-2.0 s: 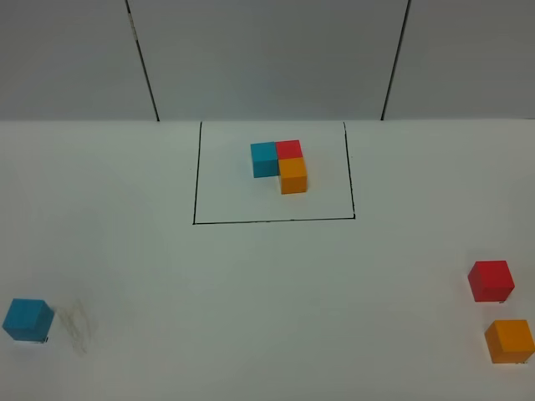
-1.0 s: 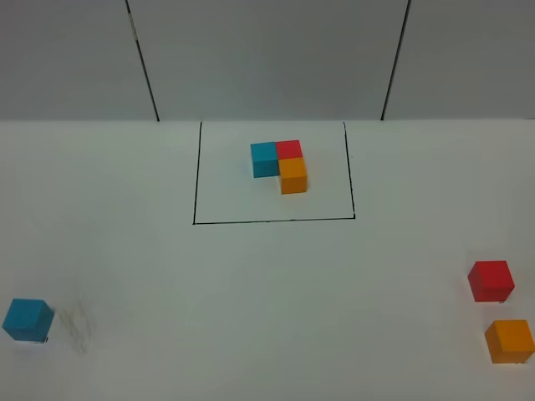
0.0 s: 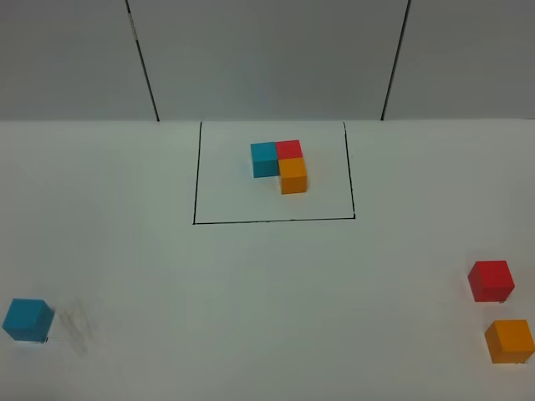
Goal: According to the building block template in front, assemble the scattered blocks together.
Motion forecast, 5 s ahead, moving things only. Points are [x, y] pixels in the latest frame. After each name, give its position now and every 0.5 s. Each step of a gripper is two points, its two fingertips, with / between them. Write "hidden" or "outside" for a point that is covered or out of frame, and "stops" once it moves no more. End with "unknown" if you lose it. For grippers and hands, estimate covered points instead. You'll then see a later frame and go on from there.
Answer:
left gripper: outside outside outside outside outside [14, 306]/[0, 304] [20, 308]/[0, 306] [26, 310]/[0, 309] [33, 313]/[0, 311] [41, 319]/[0, 317] [47, 324]/[0, 323]

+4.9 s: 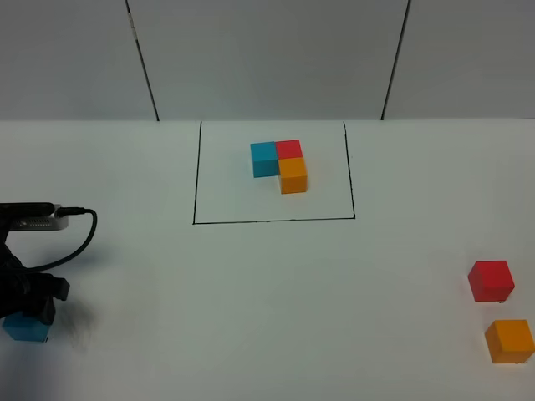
blue cube: [28, 320] [28, 320] [28, 320] [25, 319] [15, 306] [30, 263] [117, 253] [176, 249] [200, 257] [214, 260] [224, 270]
left gripper: [47, 324]/[0, 322] [48, 325]/[0, 324] [50, 331]/[0, 331] [44, 331]/[0, 328] [32, 318]/[0, 311] [40, 276]/[15, 257] [110, 276]/[105, 239] [169, 275]/[174, 237] [194, 284]/[200, 246] [208, 287]/[214, 250] [218, 295]/[224, 259]

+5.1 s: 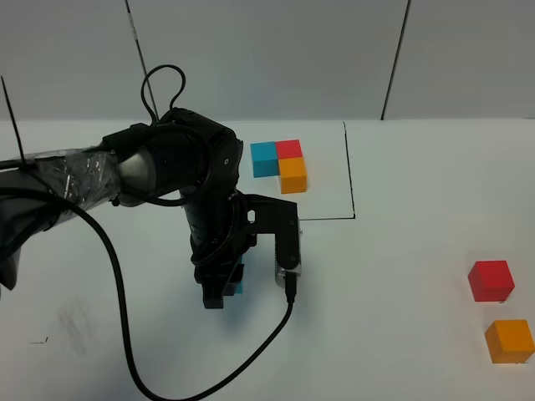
blue cube: [227, 272] [241, 280] [249, 280] [256, 278] [250, 282] [252, 285] stops
left gripper: [221, 297]/[227, 261] [237, 306]/[240, 269] [244, 307]/[248, 270] [250, 307]/[255, 269] [245, 309]/[250, 272] [246, 311]/[251, 273] [240, 298]/[244, 263] [233, 285]/[238, 253] [208, 230]/[229, 198] [147, 145]/[165, 113] [64, 65]/[0, 52]

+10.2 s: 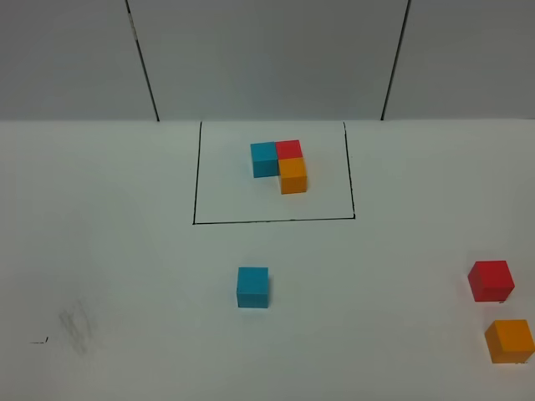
right gripper: outside outside outside outside outside outside outside [523, 229]/[533, 216] [515, 240]/[533, 228] [499, 252]/[533, 243] [483, 260]/[530, 252]

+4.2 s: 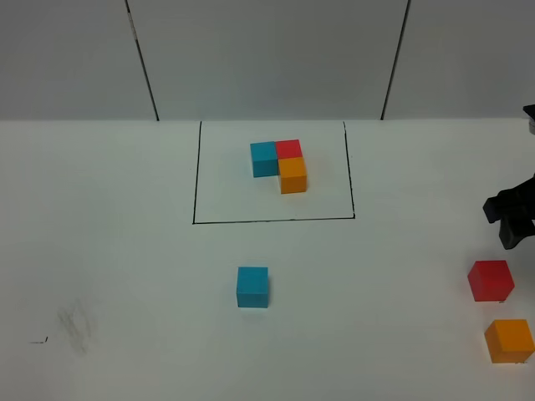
red cube: [491, 281] [491, 281] [491, 281] [491, 281] [491, 281] [491, 281] [491, 281] [492, 282] [493, 287] [503, 284] [501, 271]
right gripper: [508, 247]/[533, 237] [493, 255]/[532, 247] [477, 263]/[529, 256] [469, 270]/[525, 265] [462, 280]/[517, 275] [463, 293]/[517, 287] [466, 292]/[513, 286] [473, 291]/[511, 283] [474, 297]/[512, 287] [483, 293]/[524, 284] [481, 281]/[521, 268]

